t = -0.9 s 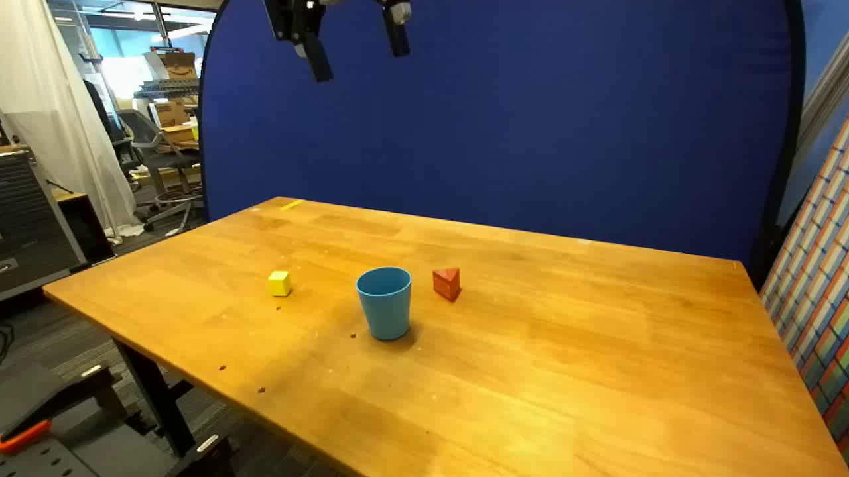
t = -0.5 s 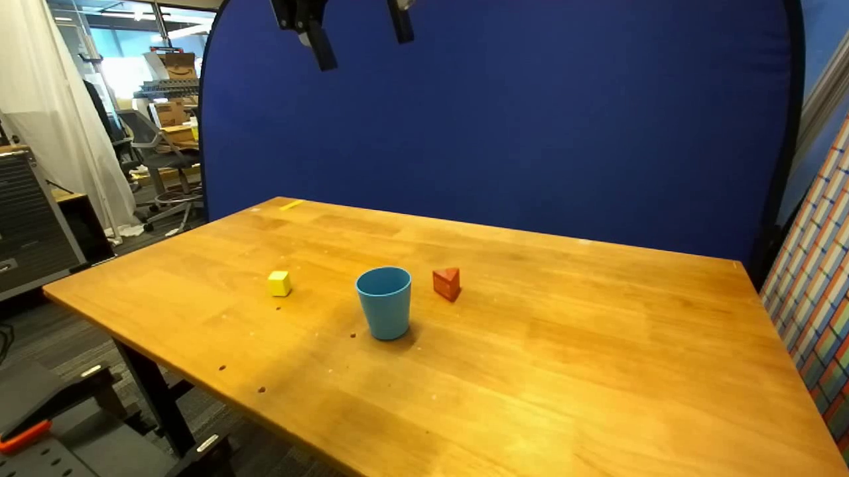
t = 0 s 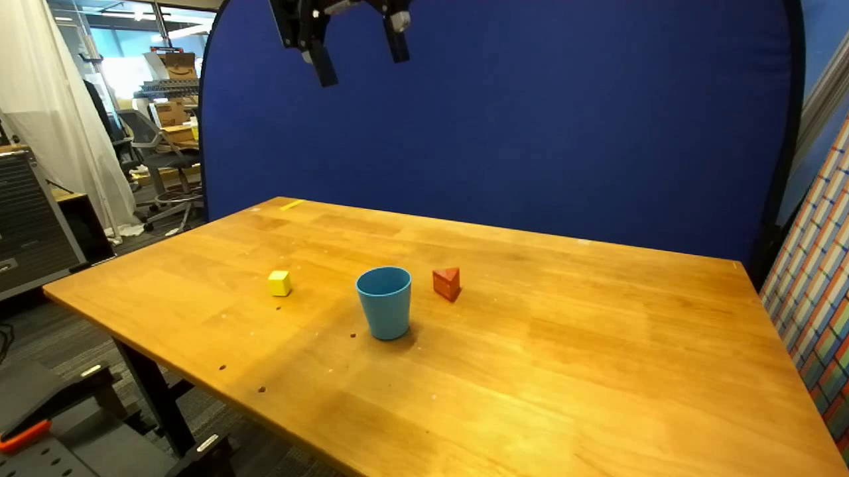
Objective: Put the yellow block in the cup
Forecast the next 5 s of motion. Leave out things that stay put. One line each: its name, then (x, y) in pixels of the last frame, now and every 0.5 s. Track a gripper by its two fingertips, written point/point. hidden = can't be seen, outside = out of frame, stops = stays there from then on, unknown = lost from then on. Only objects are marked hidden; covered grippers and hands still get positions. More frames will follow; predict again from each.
yellow block: (280, 284) (280, 284) (280, 284) (280, 284) (280, 284) (280, 284) (282, 282) (287, 279) (292, 276) (330, 251) hidden
gripper: (403, 61)/(335, 85) (362, 158)/(312, 163) (336, 210)/(288, 207) (338, 259)/(291, 258) (333, 258)/(287, 258) (320, 263)/(273, 264) (311, 270)/(264, 272) (298, 285)/(263, 286) (294, 287)/(277, 288) (343, 253)/(328, 253) (382, 244)/(367, 243)

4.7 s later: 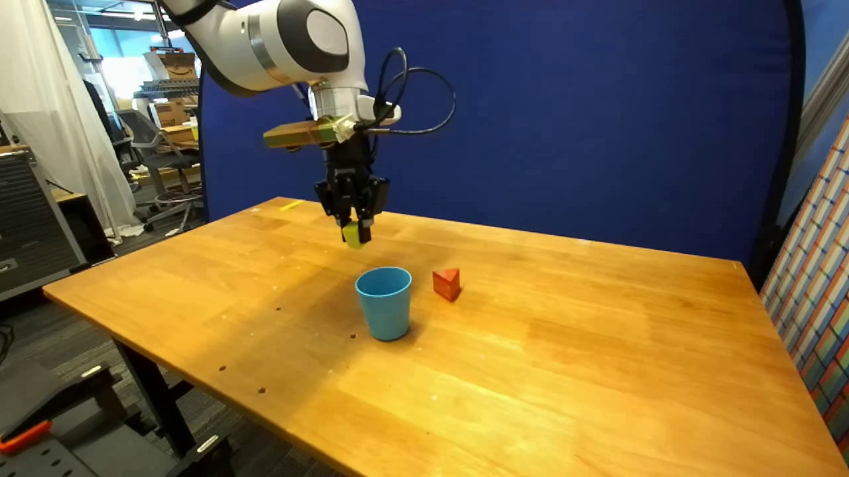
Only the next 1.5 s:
gripper: (366, 242)/(351, 242) (383, 254)/(369, 252) (376, 267)/(360, 261) (385, 258)/(355, 245)

